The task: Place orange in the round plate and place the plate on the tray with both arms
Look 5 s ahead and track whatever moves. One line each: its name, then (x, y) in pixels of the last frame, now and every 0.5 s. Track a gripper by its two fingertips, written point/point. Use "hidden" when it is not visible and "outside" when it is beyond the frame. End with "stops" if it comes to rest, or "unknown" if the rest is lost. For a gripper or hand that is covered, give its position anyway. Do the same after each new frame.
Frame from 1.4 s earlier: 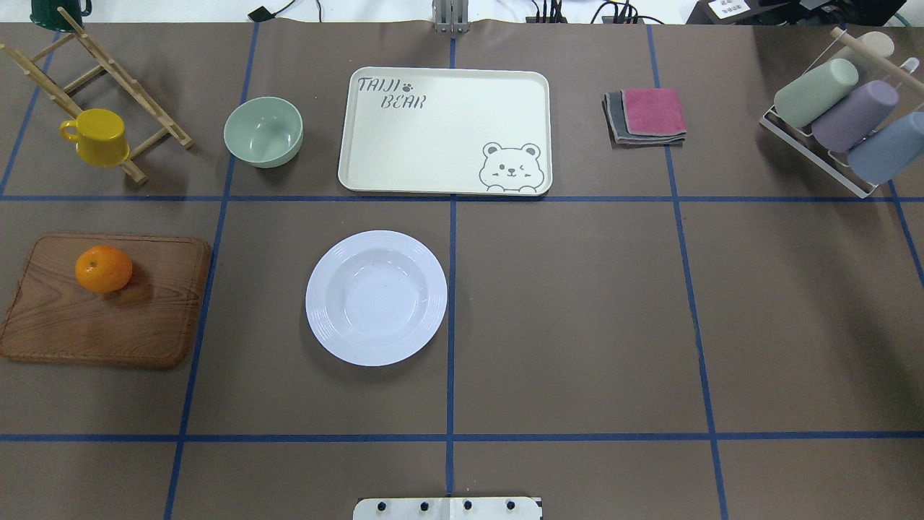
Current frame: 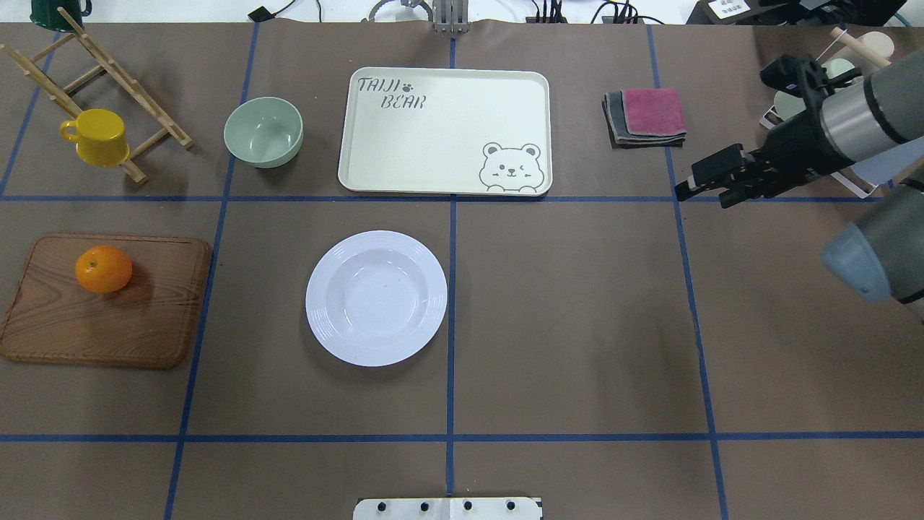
orange: (104, 269) (104, 269) (104, 269) (104, 269) (104, 269) (106, 270) (111, 271) (154, 259) (238, 258) (315, 277) (360, 299)
robot's left gripper: outside (23, 234)/(80, 230) (46, 245)/(103, 241) (64, 250)/(119, 244) (79, 257)/(132, 251) (86, 261)/(137, 255) (96, 264)/(137, 260) (115, 259)/(157, 254) (220, 248)/(262, 236) (310, 283)/(353, 270) (341, 298)/(384, 285)
robot's right gripper: (677, 198)/(719, 205) (584, 206)/(627, 220) (535, 236)/(577, 251) (530, 242)/(571, 256) (528, 244)/(569, 257) (527, 244)/(569, 258) (527, 244)/(568, 258) (516, 240)/(558, 253) (476, 230)/(515, 245) (452, 247)/(492, 261) (446, 271)/(486, 282)

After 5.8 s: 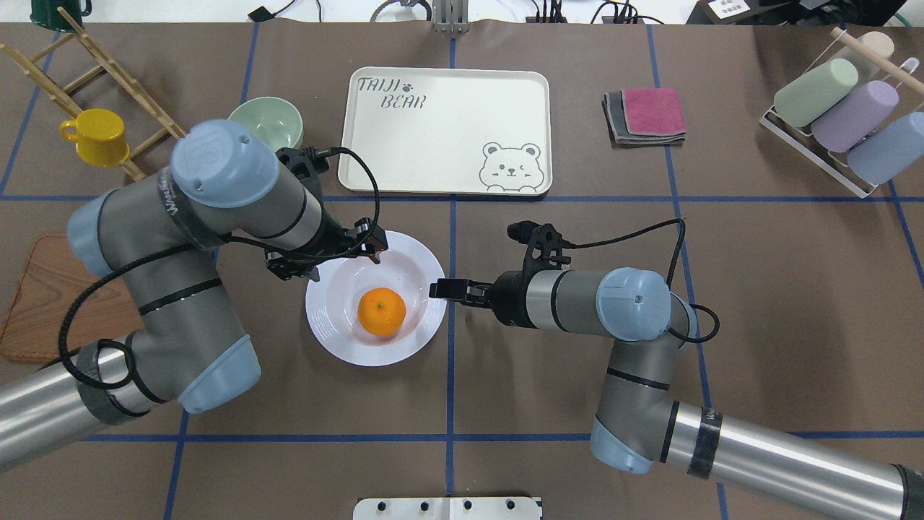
orange: (381, 312) (381, 312) (377, 311) (357, 307) (326, 278) (325, 187) (380, 132) (425, 108) (429, 114) (433, 121) (435, 123)
white round plate: (377, 298) (377, 298) (373, 297) (357, 294) (347, 274) (348, 191) (399, 140) (439, 118) (442, 126) (445, 134) (446, 136)
robot's left gripper: (319, 274)/(374, 258) (274, 239)/(330, 222) (245, 223)/(301, 206) (224, 207)/(282, 191) (199, 193)/(259, 178) (164, 186)/(224, 176) (136, 179)/(196, 174) (126, 177)/(186, 173) (123, 175)/(184, 171) (117, 170)/(178, 166) (30, 167)/(89, 177)
robot's right gripper: (430, 291)/(470, 300) (414, 298)/(453, 307) (403, 304)/(438, 311) (404, 298)/(413, 300) (390, 274)/(393, 275) (391, 203)/(392, 205) (449, 146)/(450, 149) (466, 143)/(467, 146) (460, 143)/(472, 169) (477, 164)/(523, 189) (593, 119)/(652, 121)

